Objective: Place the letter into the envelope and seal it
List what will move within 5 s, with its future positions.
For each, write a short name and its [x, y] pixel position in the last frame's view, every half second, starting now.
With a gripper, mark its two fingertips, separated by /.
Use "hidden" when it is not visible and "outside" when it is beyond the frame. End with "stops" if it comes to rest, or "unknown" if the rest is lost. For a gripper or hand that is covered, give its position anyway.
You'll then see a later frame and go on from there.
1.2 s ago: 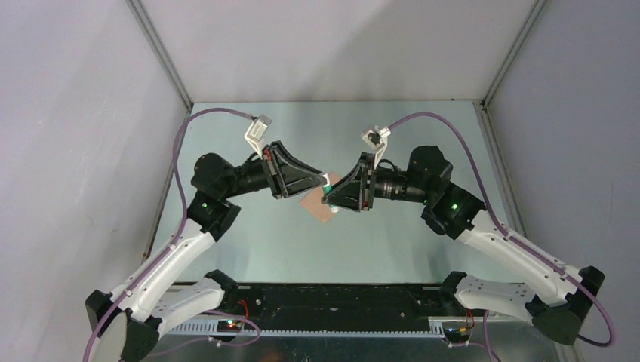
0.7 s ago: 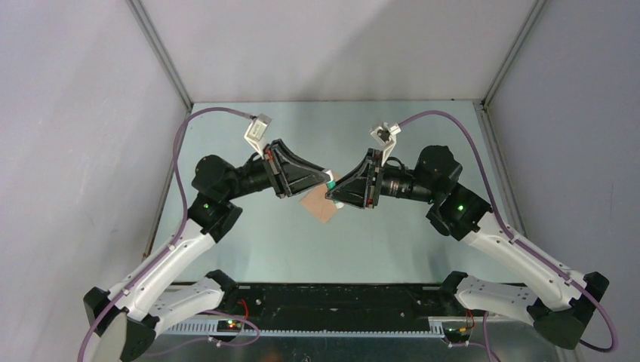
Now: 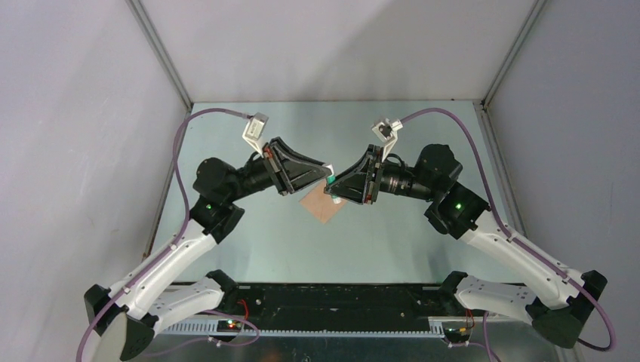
green and white glue stick: [333, 184] [333, 186] [331, 187] [335, 188] [337, 190] [346, 172] [377, 150] [388, 174] [397, 199] [394, 205] [391, 205]
robot's left gripper: [332, 169]/[332, 171] [332, 173]/[332, 174] [333, 173]/[333, 175] [336, 175]/[336, 177] [338, 176]/[338, 178] [345, 204]/[344, 214] [331, 210]/[333, 221] [302, 185]/[321, 187] [299, 187]/[319, 187] [303, 190]/[323, 189] [304, 191]/[324, 191]
robot's right gripper: [325, 185]/[326, 182] [325, 186]/[326, 184] [324, 187]/[325, 184] [328, 188]/[329, 185] [329, 189]/[331, 187] [336, 167]/[338, 164] [370, 148]/[373, 148] [394, 177]/[398, 177] [394, 202]/[398, 202] [389, 204]/[400, 205] [385, 197]/[405, 199]

